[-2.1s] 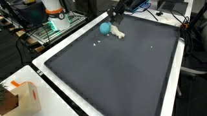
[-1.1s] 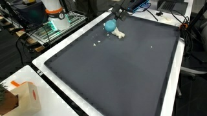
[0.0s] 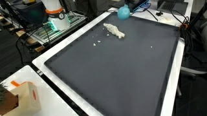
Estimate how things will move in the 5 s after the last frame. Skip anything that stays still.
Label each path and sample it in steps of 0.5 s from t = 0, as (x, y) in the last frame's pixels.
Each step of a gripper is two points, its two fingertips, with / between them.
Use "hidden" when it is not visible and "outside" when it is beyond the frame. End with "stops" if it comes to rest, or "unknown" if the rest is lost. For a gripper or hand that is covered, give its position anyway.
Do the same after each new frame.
blue spoon: (125, 10) (131, 5) (131, 1) (128, 1) (128, 0) (132, 0) (133, 1) (130, 2) (126, 5) (124, 8) (121, 11)
gripper: outside/(127, 3) outside outside outside outside outside outside (129, 0)/outside (125, 5)/outside (122, 9)/(121, 2) (119, 13)/(119, 5)

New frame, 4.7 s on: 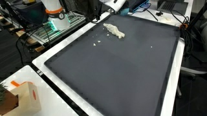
blue spoon: (123, 10) (119, 13) (116, 14) (116, 13) (116, 13) (115, 10) (114, 8) (114, 5) (114, 2) stops
gripper: (120, 11)/(120, 3) (117, 14)/(118, 7) (113, 15)/(115, 7) (113, 13)/(115, 6) (113, 12)/(115, 5) (111, 9)/(114, 2) (111, 4)/outside outside outside outside outside

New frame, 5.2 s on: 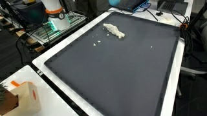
blue spoon: (114, 0) (115, 5) (117, 13) (115, 17) (112, 21) (112, 22) (112, 23) (112, 25) (112, 27) (112, 29) (112, 29)
gripper: outside outside (114, 11)/(115, 3) (113, 17)/(113, 10) (108, 22)/(109, 14) (107, 23)/(108, 16) (109, 25)/(109, 18) (109, 28)/(110, 22) (109, 29)/(111, 23) (108, 31)/(111, 25) (109, 31)/(111, 25)

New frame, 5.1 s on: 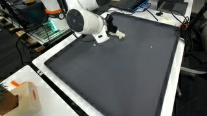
blue spoon: (112, 29) (112, 29) (112, 29) (113, 29) (113, 29) (113, 28) (114, 25) (116, 18) (114, 13) (112, 12) (110, 11)
gripper: (109, 31)/(111, 25) (109, 31)/(112, 24) (109, 31)/(112, 25) (109, 31)/(112, 25) (110, 30)/(113, 24) (110, 29)/(113, 22) (112, 26)/(114, 19) (113, 16)/(117, 9) (111, 8)/(116, 3) (109, 4)/(114, 1) (108, 3)/(113, 0)

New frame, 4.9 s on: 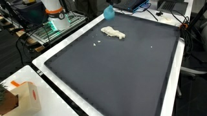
blue spoon: (110, 10) (110, 13) (108, 23) (102, 27) (95, 24) (94, 24) (98, 25) (103, 28) (107, 30) (108, 29) (110, 28)
gripper: (108, 3)/outside (108, 4)/(114, 1) (109, 16)/(116, 16) (101, 21)/(108, 24) (94, 17)/(99, 22) (99, 18)/(104, 23) (102, 19)/(106, 24) (106, 20)/(109, 25) (110, 23)/(113, 26) (112, 22)/(115, 25) (113, 20)/(116, 22)

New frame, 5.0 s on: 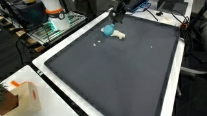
blue spoon: (110, 28) (113, 25) (115, 23) (117, 21) (117, 19) (118, 19) (126, 14) (128, 11) (126, 11) (123, 16) (122, 20)
gripper: (113, 20)/(116, 22) (114, 18)/(117, 19) (116, 16)/(119, 16) (117, 14)/(120, 14) (116, 13)/(119, 11) (116, 13)/(119, 11) (126, 9)/(127, 5) (129, 3)/outside (123, 10)/(123, 4) (120, 16)/(121, 9) (119, 21)/(120, 14)

